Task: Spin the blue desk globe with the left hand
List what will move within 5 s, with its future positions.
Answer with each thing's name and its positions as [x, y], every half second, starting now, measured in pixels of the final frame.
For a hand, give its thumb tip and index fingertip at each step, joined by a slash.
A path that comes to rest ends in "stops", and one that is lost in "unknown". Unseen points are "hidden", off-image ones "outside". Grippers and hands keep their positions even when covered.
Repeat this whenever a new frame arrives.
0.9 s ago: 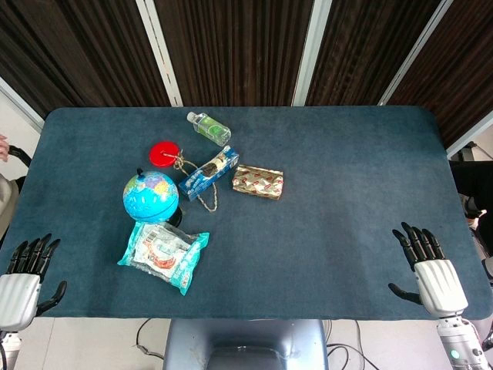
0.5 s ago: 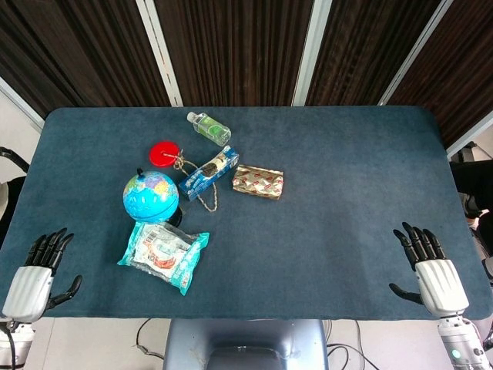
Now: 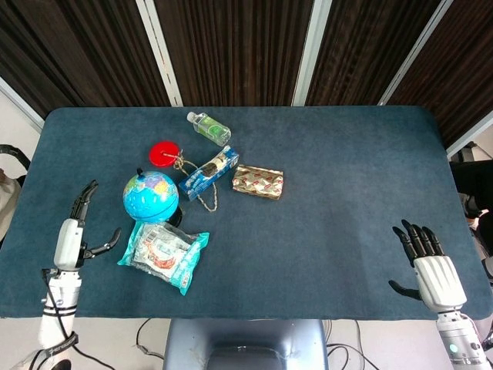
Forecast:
left robot hand: [119, 229]/[98, 184] [139, 214]/[116, 172] [144, 212]/[121, 171] [143, 210]/[120, 170] [136, 206]/[114, 168] [132, 201]/[110, 164] [126, 200]/[101, 162] [127, 207]/[104, 166] [150, 209]/[127, 168] [151, 207]/[127, 166] [143, 205]/[119, 166]
right robot hand: [389, 282]/[393, 227] [392, 281]/[397, 226] [394, 281]/[399, 226] [394, 281]/[400, 226] [395, 280]/[401, 226] [396, 280]/[403, 225] [396, 279]/[403, 225] [395, 280]/[401, 226] [396, 280]/[403, 226] stops

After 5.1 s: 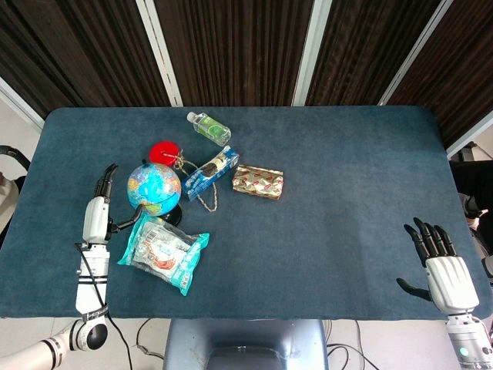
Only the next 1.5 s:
left robot hand: [141, 204]/[117, 166] [131, 200]/[106, 163] [126, 196]/[101, 160] [107, 199]/[84, 162]

